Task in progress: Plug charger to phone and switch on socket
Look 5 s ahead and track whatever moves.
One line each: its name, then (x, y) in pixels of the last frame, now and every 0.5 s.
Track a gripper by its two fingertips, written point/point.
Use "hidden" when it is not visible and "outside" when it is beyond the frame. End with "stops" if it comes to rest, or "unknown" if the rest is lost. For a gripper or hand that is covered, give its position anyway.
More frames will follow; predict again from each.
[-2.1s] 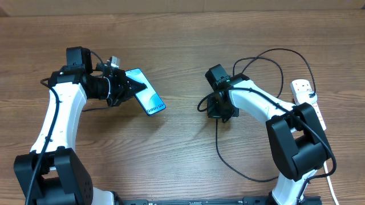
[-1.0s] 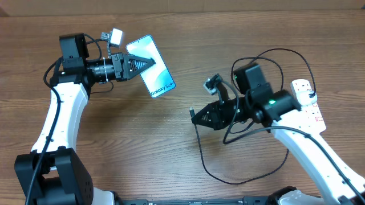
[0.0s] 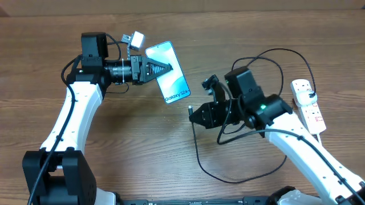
blue-screen Galaxy smartphone: (168, 72) (168, 79) (169, 81) (171, 83) stops
black charger cable plug: (190, 110) (182, 117) (183, 116) (184, 117) (181, 118) (180, 118) (180, 117) stops
robot's left gripper: (168, 69)/(168, 69) (168, 76)/(168, 76) (170, 78)/(170, 78) stops
robot's right gripper: (191, 120)/(191, 120) (183, 124)/(183, 124) stops

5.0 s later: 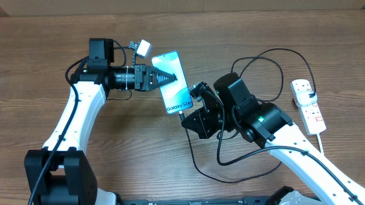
blue-screen Galaxy smartphone: (172, 82) (172, 82) (171, 82) (170, 81) (169, 81) (169, 79) (170, 80) (171, 80) (175, 87) (182, 102) (182, 110)
black charger cable plug: (182, 116) (182, 115) (182, 114) (181, 113) (182, 110) (182, 109) (183, 110) (184, 111) (185, 116) (186, 129) (184, 135)
robot's left gripper: (173, 78)/(173, 78) (173, 78)/(173, 78) (171, 78)/(171, 78) (170, 77)/(170, 77) (169, 77)/(169, 77) (170, 75)/(170, 75) (170, 76)/(170, 76) (171, 77)/(171, 77) (179, 89)/(179, 88) (186, 103)/(186, 103) (182, 114)/(185, 113)
robot's right gripper: (185, 123)/(185, 123) (185, 122)/(185, 122) (184, 120)/(184, 119) (185, 132)/(196, 126) (182, 123)/(190, 118) (181, 112)/(181, 112) (179, 111)/(179, 111) (178, 108)/(178, 108) (180, 114)/(198, 105) (187, 125)/(211, 112) (189, 124)/(214, 111)

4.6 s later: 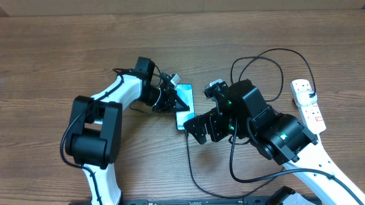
blue-screen Galaxy smartphone: (184, 106) (181, 111) stops
robot's left gripper: (187, 109)/(187, 109) (181, 114)/(184, 114) (177, 115)/(184, 113) (174, 114)/(184, 111) (169, 114)/(181, 111) (165, 113)/(178, 110) (158, 110)/(172, 108) (149, 109)/(167, 108) (136, 111)/(161, 110) (132, 113)/(158, 112) (115, 64)/(147, 58)
robot's right gripper: (187, 125)/(212, 112) (190, 123)/(215, 110) (190, 122)/(216, 109) (191, 121)/(217, 109) (189, 118)/(215, 105) (187, 116)/(213, 104) (183, 111)/(208, 99) (179, 112)/(204, 99) (176, 116)/(200, 103) (177, 117)/(197, 105) (235, 109)/(236, 110)

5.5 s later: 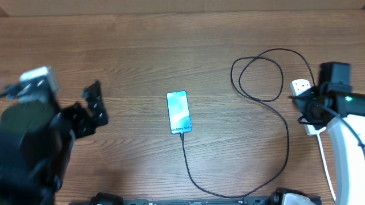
robot's left gripper: (51, 102)/(94, 89) (34, 127)/(80, 111) (35, 131)/(80, 116) (35, 132)/(80, 117) (35, 132)/(80, 117) (35, 133)/(81, 119) (36, 134)/(81, 119) (36, 136)/(81, 121) (36, 139)/(81, 124) stops
robot's right gripper: (306, 109)/(306, 109) (319, 110)/(319, 110) (318, 106)/(318, 106) (317, 105)/(317, 105) (318, 104)/(318, 104) (316, 105)/(316, 105) (315, 106)/(315, 106) (315, 106)/(315, 106) (313, 109)/(313, 109) (329, 105)/(332, 108) (321, 119)/(348, 146)

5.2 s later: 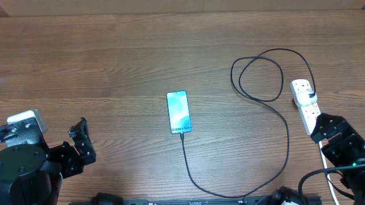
robot's left gripper: (37, 139)/(82, 125) (38, 140)/(83, 125) (39, 140)/(83, 125) (39, 140)/(83, 125) (39, 140)/(83, 125) (39, 140)/(83, 125) (38, 145)/(83, 130) (53, 161)/(88, 144) (87, 132)/(114, 122) (87, 125)/(113, 116) (90, 124)/(118, 117)
robot's right gripper: (318, 117)/(346, 143) (285, 98)/(314, 106) (269, 111)/(295, 110) (266, 113)/(290, 115) stops

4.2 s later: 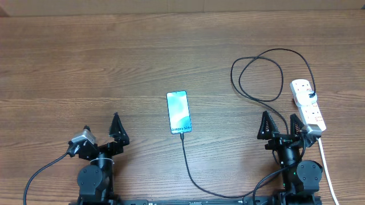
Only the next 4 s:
robot's left gripper: (89, 127)/(114, 117) (89, 124)/(116, 117) (91, 123)/(121, 118) stops

